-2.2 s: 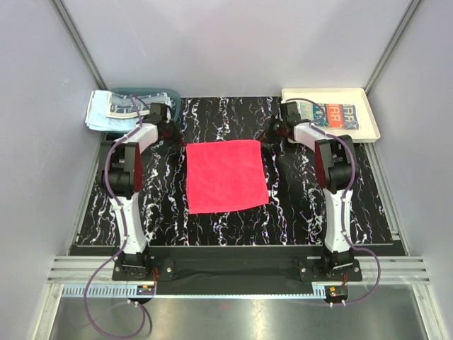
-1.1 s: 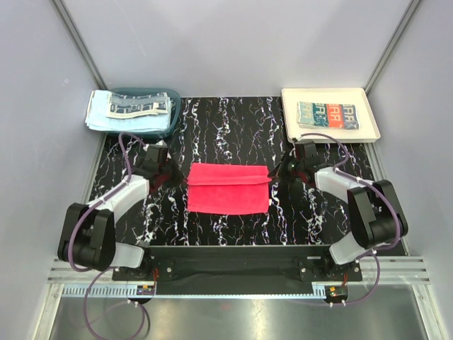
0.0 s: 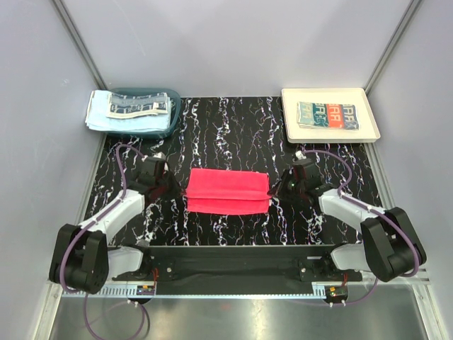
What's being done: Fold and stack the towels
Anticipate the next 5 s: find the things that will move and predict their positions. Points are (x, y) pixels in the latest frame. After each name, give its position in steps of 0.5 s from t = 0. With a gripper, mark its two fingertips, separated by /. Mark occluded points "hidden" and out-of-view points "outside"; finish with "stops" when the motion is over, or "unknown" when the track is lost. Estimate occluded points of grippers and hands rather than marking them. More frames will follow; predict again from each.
red towel: (229, 192) (229, 193) (229, 194) (229, 195) (229, 195) (229, 195) (228, 195) (227, 195) (251, 166) (266, 143) (281, 121)
robot's left gripper: (185, 192)/(185, 192) (184, 194)/(184, 194) (183, 196)/(183, 196) (181, 205)/(186, 202) (181, 194)/(188, 191) (181, 191)/(189, 188) (180, 186)/(188, 184) (179, 184)/(187, 183) (174, 183)/(182, 182) stops
robot's right gripper: (269, 193)/(269, 193) (270, 199)/(270, 199) (270, 199)/(270, 199) (267, 204)/(274, 208) (266, 188)/(277, 193) (261, 189)/(271, 193) (258, 190)/(266, 192) (259, 189)/(259, 189) (271, 142)/(271, 142) (297, 114)/(297, 114) (312, 102)/(312, 102)

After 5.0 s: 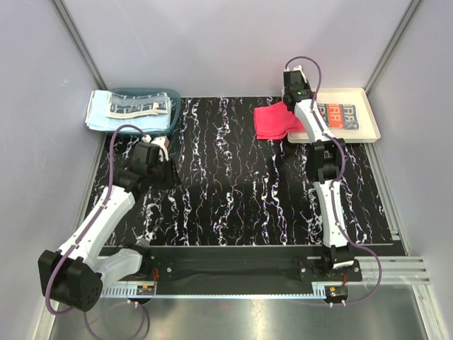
red towel: (282, 120) (299, 113) (314, 108) (320, 110) (325, 112) stops
robot's left gripper: (173, 183)/(180, 182) (174, 184)/(181, 183) (175, 185)/(182, 184) (176, 186)/(184, 185) (176, 186)/(184, 186) (149, 128)/(163, 121) (144, 124)/(153, 113) (144, 119)/(149, 111) (143, 105)/(145, 100) (145, 110)/(148, 103) (146, 113)/(148, 108)
robot's right gripper: (313, 102)/(313, 102) (326, 95)/(326, 95) (341, 85)/(341, 85) (349, 85)/(351, 84) (344, 93)/(367, 94) (284, 100)/(306, 107) (262, 135)/(281, 142) (260, 140)/(278, 147) (258, 141)/(276, 147) stops

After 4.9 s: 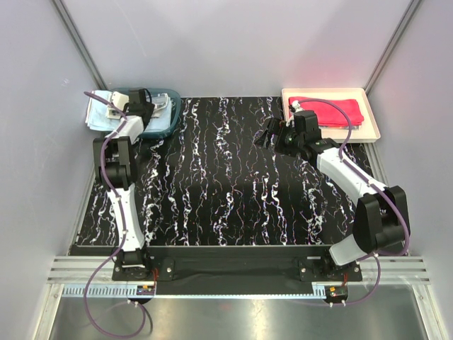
blue and cream patterned towel: (137, 105) (137, 105) (138, 104) (171, 122) (212, 147) (228, 168) (233, 181) stops
robot's left gripper: (146, 113)/(148, 107) (148, 110)/(148, 110) (147, 90)/(147, 90) (181, 48)/(181, 48) (239, 110)/(239, 110) (244, 206)/(247, 207) (197, 172)/(207, 166) (176, 156)/(183, 149) (180, 151)/(186, 145) (181, 149)/(186, 144) (185, 146)/(185, 146)
robot's right gripper: (256, 143)/(275, 149) (256, 144)/(274, 150) (256, 144)/(274, 150) (257, 143)/(276, 149) (265, 145)/(284, 151) (273, 166)/(293, 173) (257, 139)/(274, 143) (242, 118)/(254, 119) (236, 133)/(247, 132) (232, 134)/(244, 132) (233, 135)/(240, 133)

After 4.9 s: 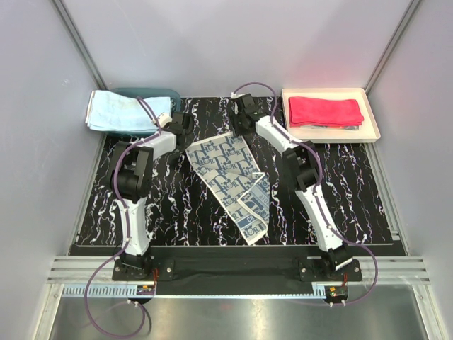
blue and cream patterned towel: (233, 181) (230, 172) (227, 160) (228, 150) (231, 154) (232, 162) (230, 158) (233, 144) (233, 155) (233, 163) (234, 164)
robot's left gripper: (185, 146)/(185, 146) (186, 145)/(186, 145) (183, 110)/(183, 110) (185, 125)/(185, 125) (173, 123)/(173, 123) (168, 120)/(168, 120) (179, 95)/(179, 95) (194, 92)/(194, 92) (196, 122)/(196, 122) (202, 150)/(202, 150) (199, 149)/(199, 149)
robot's right gripper: (233, 134)/(241, 133) (237, 134)/(237, 134) (247, 109)/(247, 109) (262, 106)/(262, 106) (273, 110)/(273, 110) (280, 111)/(280, 111) (254, 92)/(254, 92) (258, 92)/(258, 92) (260, 119)/(260, 119) (263, 143)/(263, 143) (261, 151)/(261, 151)

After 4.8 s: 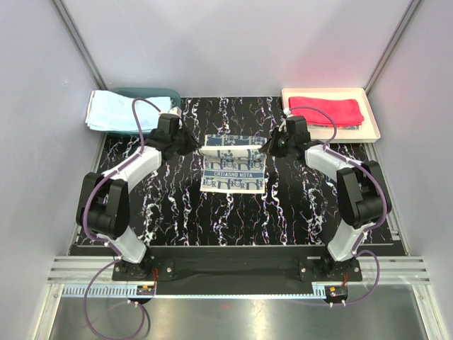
blue and cream patterned towel: (234, 164) (234, 164) (234, 166) (235, 168) (236, 168) (236, 168) (236, 168) (233, 170) (231, 174) stops
robot's left gripper: (199, 146)/(199, 146) (201, 155)/(201, 155) (201, 163)/(201, 163) (203, 172)/(203, 172) (203, 177)/(203, 177) (203, 177)/(203, 177) (203, 177)/(203, 177) (201, 172)/(201, 172) (198, 182)/(198, 182) (197, 195)/(201, 194) (196, 188)/(202, 186)
robot's right gripper: (261, 151)/(261, 151) (260, 154)/(260, 154) (260, 165)/(260, 165) (261, 173)/(264, 174) (261, 173)/(268, 175) (259, 184)/(266, 187) (262, 189)/(267, 191) (265, 187)/(265, 187) (264, 189)/(264, 189) (262, 198)/(264, 199) (265, 194)/(268, 195)

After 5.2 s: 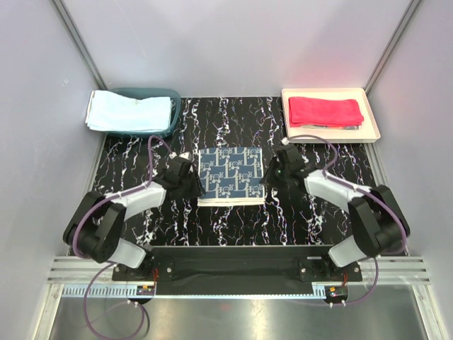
blue and cream patterned towel: (231, 176) (231, 176) (231, 175) (232, 174) (234, 172) (234, 172) (234, 172) (234, 171) (234, 169) (232, 162) (231, 169)
robot's left gripper: (199, 193)/(205, 192) (199, 147)/(204, 145) (203, 151)/(207, 150) (199, 148)/(204, 146) (200, 143)/(207, 140) (202, 144)/(211, 141) (205, 143)/(211, 141) (206, 144)/(208, 143) (204, 141)/(204, 141) (201, 134)/(201, 134) (200, 148)/(200, 148)
robot's right gripper: (261, 182)/(264, 183) (253, 141)/(256, 142) (255, 148)/(258, 149) (261, 144)/(264, 146) (264, 140)/(268, 142) (264, 145)/(270, 147) (263, 147)/(269, 149) (263, 145)/(266, 146) (264, 143)/(264, 143) (265, 133)/(265, 133) (264, 154)/(264, 154)

